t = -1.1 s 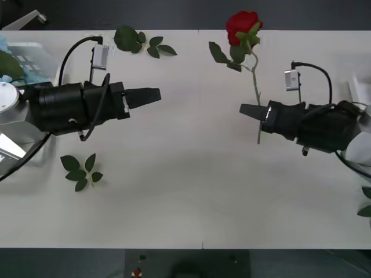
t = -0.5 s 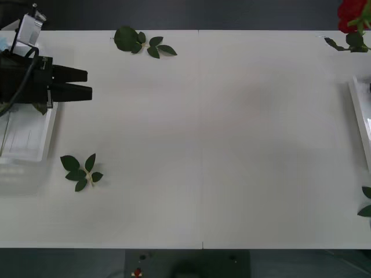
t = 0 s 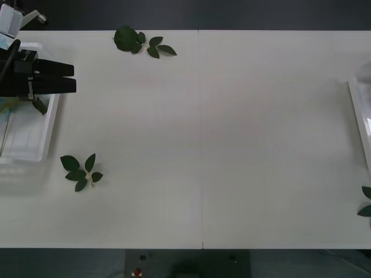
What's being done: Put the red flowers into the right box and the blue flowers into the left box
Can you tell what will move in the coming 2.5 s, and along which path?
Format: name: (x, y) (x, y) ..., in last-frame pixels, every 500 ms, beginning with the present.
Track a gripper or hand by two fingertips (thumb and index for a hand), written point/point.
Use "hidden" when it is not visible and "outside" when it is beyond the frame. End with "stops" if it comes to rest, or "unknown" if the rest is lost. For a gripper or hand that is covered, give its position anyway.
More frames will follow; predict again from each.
human hand: outside outside outside outside (24, 21)/(30, 27) (33, 13)/(36, 20)
robot's left gripper: (74, 85)/(73, 71) (72, 92)/(74, 77) stops
robot's right gripper: outside outside outside (369, 106)/outside (311, 93)/(319, 75) (273, 99)/(277, 75)

